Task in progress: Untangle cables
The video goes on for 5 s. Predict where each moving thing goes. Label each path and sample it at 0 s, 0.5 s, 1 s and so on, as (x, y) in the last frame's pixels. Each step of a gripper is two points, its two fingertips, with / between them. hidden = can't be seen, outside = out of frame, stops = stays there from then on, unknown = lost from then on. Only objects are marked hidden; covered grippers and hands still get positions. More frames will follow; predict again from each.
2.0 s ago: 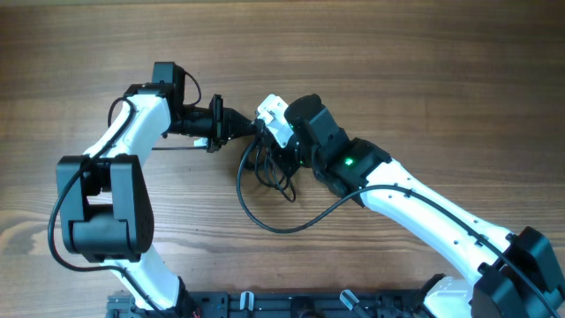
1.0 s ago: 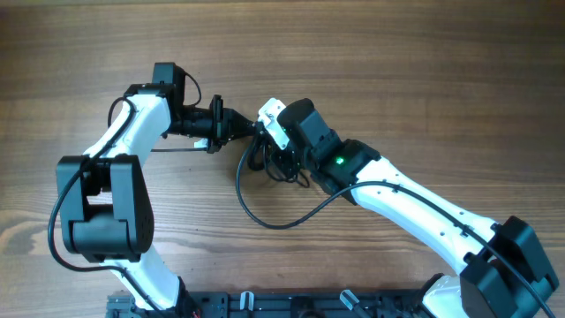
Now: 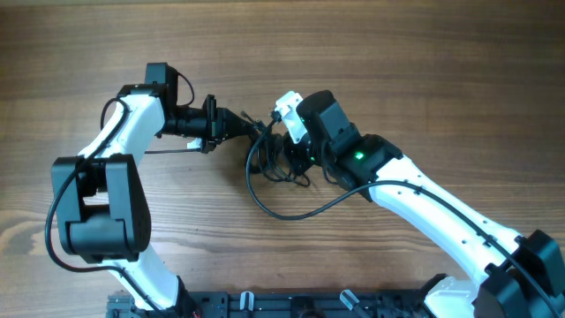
tangled black cables: (274, 155) (274, 155) (278, 157) (279, 156) (279, 156) (282, 159) (322, 168) (290, 150) (282, 142) stops
robot's left gripper: (253, 130)/(253, 129) (253, 130)/(253, 129) (258, 133)/(258, 133) (253, 130)/(253, 129) (253, 130)/(253, 129) (259, 134)/(259, 134) (253, 129)/(253, 129) (253, 118)/(253, 116) (258, 107)/(260, 94) (254, 105)/(257, 100) (255, 103)/(258, 100)
robot's right gripper: (277, 144)/(285, 137) (269, 144)/(269, 144) (289, 165)/(290, 165) (282, 152)/(293, 144) (267, 149)/(276, 142) (287, 157)/(287, 157) (329, 164)/(330, 164) (287, 148)/(287, 148) (279, 137)/(280, 137) (281, 134)/(281, 134) (280, 126)/(281, 126)

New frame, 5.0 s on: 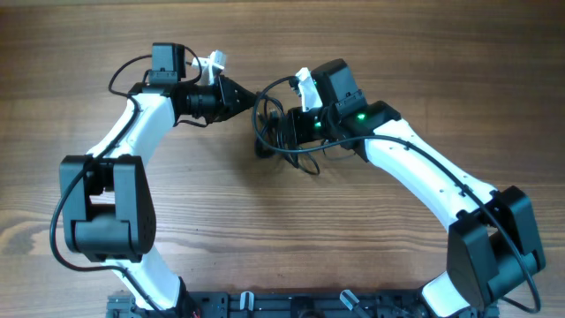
tangled black cables: (282, 139) (282, 137) (279, 135) (279, 135) (268, 130) (262, 128) (261, 127) (258, 127) (246, 133) (241, 137) (261, 135)
robot's left gripper: (255, 103)/(258, 100) (268, 106)/(272, 104) (267, 106)/(272, 103) (270, 105)/(270, 105) (257, 104)/(258, 104) (248, 101)/(248, 101) (248, 101)/(248, 101) (233, 107)/(234, 107) (223, 117)/(223, 117) (215, 122)/(215, 122) (254, 123)/(254, 123)
robot's right gripper: (280, 126)/(281, 126) (281, 124)/(282, 124) (276, 122)/(277, 122) (274, 122)/(274, 122) (266, 126)/(267, 126) (282, 117)/(284, 117) (299, 135)/(308, 135) (305, 141)/(318, 138) (288, 158)/(303, 152) (296, 151)/(312, 147) (277, 156)/(296, 146)

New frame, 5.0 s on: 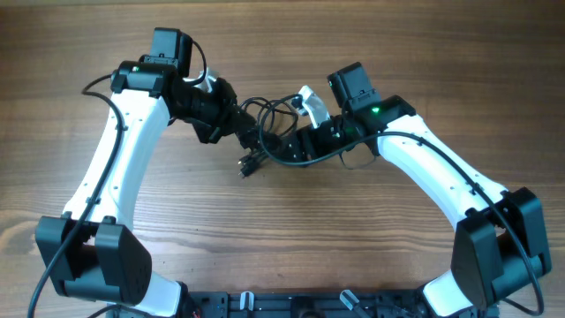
tangled black cables: (261, 135) (262, 129) (264, 122) (267, 120) (269, 122) (269, 118) stops
robot's left gripper: (254, 123)/(254, 123) (260, 107)/(260, 107) (272, 97)/(273, 97) (288, 82)/(289, 82) (302, 87)/(302, 87) (301, 101)/(329, 82) (264, 98)/(301, 74) (243, 97)/(278, 70) (243, 97)/(278, 70) (243, 97)/(278, 70) (227, 101)/(262, 73)
robot's right gripper: (277, 156)/(296, 146) (279, 133)/(298, 133) (298, 140)/(320, 141) (349, 148)/(383, 152) (370, 141)/(405, 150) (365, 135)/(399, 144) (344, 126)/(380, 135) (341, 114)/(377, 123) stops

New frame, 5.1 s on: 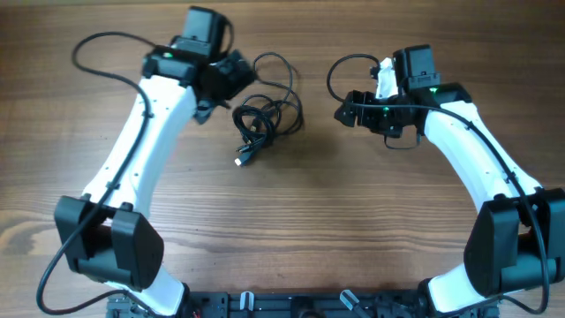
tangled black cables: (268, 115) (268, 115) (268, 115) (263, 121) (250, 148) (251, 148) (252, 147) (253, 146) (253, 146) (260, 142) (284, 131)
robot's left gripper: (211, 107)/(245, 78) (174, 127)/(205, 97) (159, 134)/(188, 103) (169, 124)/(191, 101) (189, 119)/(217, 98) (205, 117)/(218, 105) (205, 137)/(224, 116) (236, 138)/(251, 124) (226, 147)/(242, 133) (237, 139)/(238, 139) (267, 115)/(268, 114)
robot's right gripper: (336, 116)/(364, 124) (278, 118)/(304, 119) (256, 116)/(289, 111) (265, 132)/(266, 132) (244, 149)/(251, 149) (261, 135)/(273, 137) (273, 142)/(287, 144) (284, 149)/(300, 151) (286, 153)/(302, 154) (289, 156)/(305, 158) (298, 139)/(305, 144)

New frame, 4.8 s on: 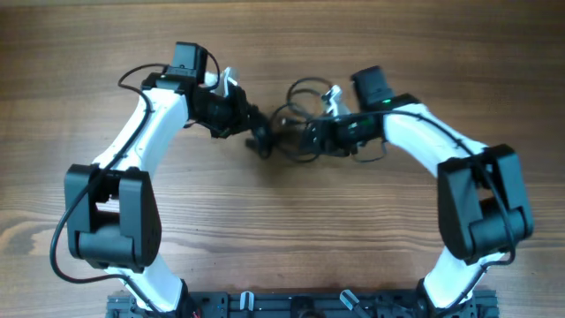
tangled black cables: (281, 133) (290, 128) (291, 132) (297, 132) (302, 133) (302, 134) (300, 134) (297, 134) (294, 131) stops
robot's right gripper: (299, 144)/(310, 148) (295, 135)/(299, 141) (282, 140)/(287, 145) (346, 126)/(346, 126) (383, 143)/(390, 148) (344, 133)/(357, 142) (332, 151)/(345, 163) (322, 168)/(326, 171) (320, 162)/(320, 162) (292, 128)/(305, 134) (268, 131)/(281, 138)

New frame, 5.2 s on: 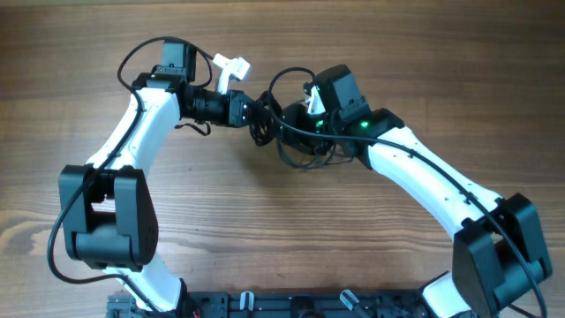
robot's left gripper: (267, 115)/(268, 115) (270, 114)/(271, 114) (271, 114)/(272, 114) (271, 113)/(272, 113) (271, 114)/(272, 114) (271, 114)/(272, 114) (271, 113)/(271, 113) (269, 109)/(270, 109) (264, 108)/(265, 108) (264, 108)/(264, 108) (284, 117)/(285, 118)
robot's right gripper: (270, 132)/(283, 140) (271, 131)/(281, 138) (270, 125)/(278, 132) (271, 129)/(276, 134) (272, 132)/(276, 136) (275, 133)/(276, 134) (276, 131)/(276, 131) (288, 133)/(288, 133) (285, 164)/(285, 164) (299, 142)/(299, 142) (291, 129)/(292, 129)

